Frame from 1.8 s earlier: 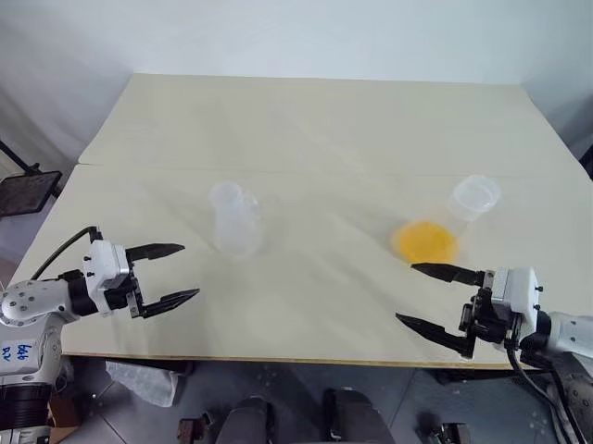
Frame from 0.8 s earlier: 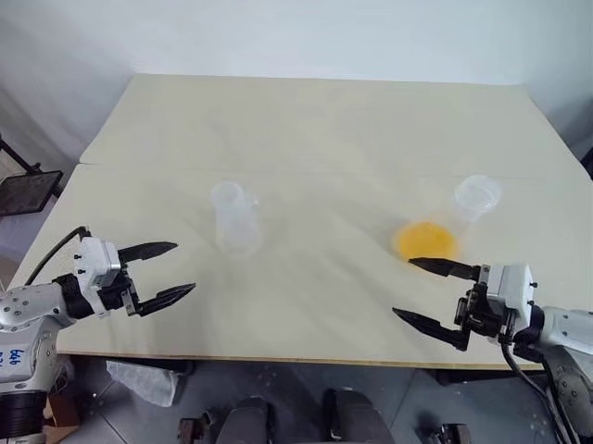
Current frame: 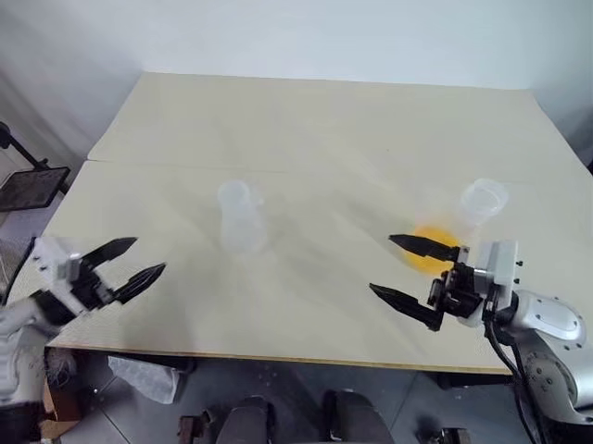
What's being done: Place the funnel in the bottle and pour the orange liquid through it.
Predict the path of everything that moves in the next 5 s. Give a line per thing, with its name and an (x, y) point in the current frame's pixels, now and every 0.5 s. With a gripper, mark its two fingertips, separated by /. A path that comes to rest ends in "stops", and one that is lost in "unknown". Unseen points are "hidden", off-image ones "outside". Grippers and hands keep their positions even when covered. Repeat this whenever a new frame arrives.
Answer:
small frosted plastic flask: (236, 223) (236, 223) (253, 224) (270, 225) (305, 233) (313, 232) (321, 231) stops
clear funnel: (241, 203) (241, 203) (241, 201) (242, 200) hidden hidden (225, 187) (223, 187) stops
left gripper: (138, 238)/(167, 264) (211, 190)/(237, 222) (241, 190)/(261, 221) (270, 191)/(284, 220) (312, 198)/(324, 228) (323, 197)/(334, 228) (333, 196)/(344, 228) (293, 199)/(304, 237) (183, 215)/(208, 241) (141, 218)/(175, 233) (176, 198)/(208, 210)
right gripper: (388, 237)/(369, 284) (403, 245)/(383, 290) (412, 247)/(388, 291) (420, 249)/(393, 292) (433, 254)/(403, 296) (440, 255)/(406, 295) (447, 255)/(410, 293) (436, 247)/(401, 287) (416, 235)/(384, 276) (406, 226)/(377, 269) (401, 220)/(373, 264)

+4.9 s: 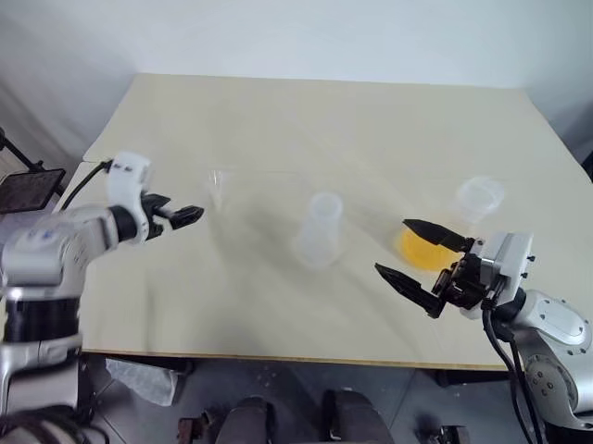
clear funnel: (220, 187) (220, 187) (220, 187) (218, 187) (234, 165) (289, 133) (323, 148) (340, 164) (341, 165) (337, 179) (333, 198)
left gripper: (171, 199)/(205, 210) (195, 196)/(220, 208) (218, 194)/(236, 206) (228, 200)/(235, 206) (238, 184)/(244, 189) (292, 160)/(298, 168) (322, 173)/(328, 181) (335, 186)/(342, 194) (336, 185)/(343, 195) (335, 180)/(344, 201) (320, 179)/(330, 214)
right gripper: (402, 220)/(374, 264) (397, 221)/(369, 263) (392, 221)/(363, 263) (390, 224)/(362, 264) (393, 234)/(364, 273) (399, 238)/(367, 277) (402, 236)/(369, 274) (404, 233)/(370, 270) (405, 232)/(370, 269) (405, 231)/(369, 268) (415, 231)/(378, 268)

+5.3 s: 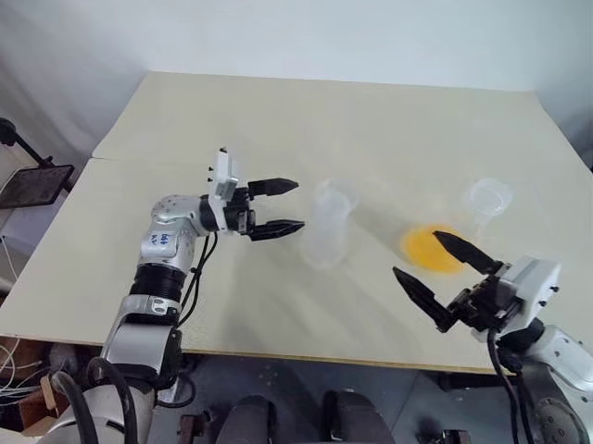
large clear conical flask: (443, 224) (443, 224) (443, 222) (442, 216) (443, 222) (442, 222) (434, 217) (418, 205) (373, 179) (387, 156) (385, 145)
left gripper: (299, 184)/(305, 224) (266, 188)/(270, 229) (261, 194)/(266, 236) (262, 196)/(269, 240) (262, 195)/(269, 239) (263, 194)/(269, 239) (263, 195)/(269, 239) (259, 198)/(266, 241) (259, 202)/(268, 244) (259, 201)/(269, 243) (263, 199)/(272, 242)
right gripper: (433, 231)/(392, 267) (542, 273)/(483, 292) (522, 228)/(471, 240) (493, 209)/(448, 213) (480, 204)/(437, 209) (478, 194)/(436, 196) (462, 189)/(426, 192) (437, 176)/(400, 187) (385, 141)/(345, 170) (363, 128)/(347, 172) (349, 131)/(342, 167)

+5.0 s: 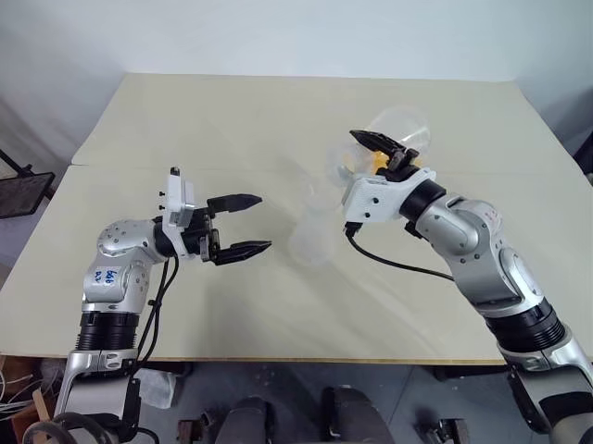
large clear conical flask: (385, 145) (385, 137) (385, 130) (385, 126) (386, 125) (387, 123) (393, 118) (395, 114) stops

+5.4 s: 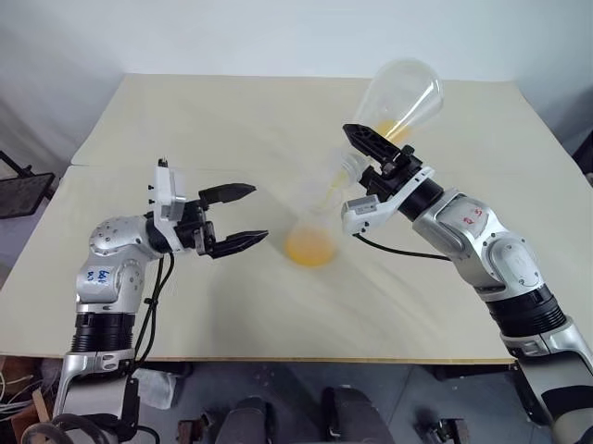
large clear conical flask: (394, 112) (393, 109) (393, 108) (393, 108) (393, 107) (392, 108) (393, 106) (396, 106) (400, 111) (437, 115) (446, 155)
right gripper: (343, 125)/(343, 163) (341, 124)/(342, 162) (340, 125)/(341, 163) (340, 126)/(341, 164) (339, 126)/(341, 164) (338, 127)/(340, 165) (340, 126)/(342, 164) (342, 126)/(344, 164) (358, 112)/(353, 154) (423, 79)/(394, 120) (447, 123)/(412, 154)

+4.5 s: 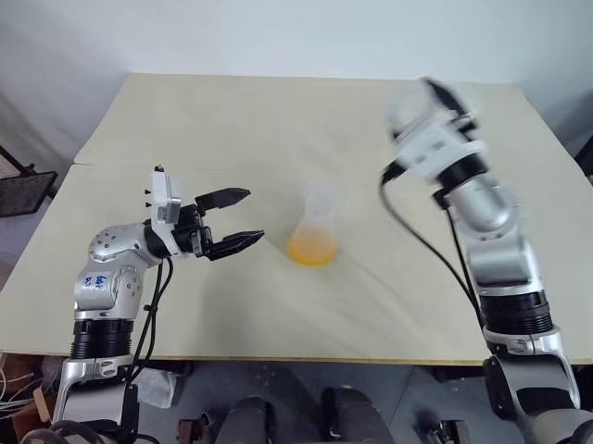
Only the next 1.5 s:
large clear conical flask: (437, 115) (446, 155) (455, 196) (461, 226)
right gripper: (423, 79)/(394, 120) (447, 123)/(412, 154) (470, 168)/(429, 189) (490, 204)/(452, 221)

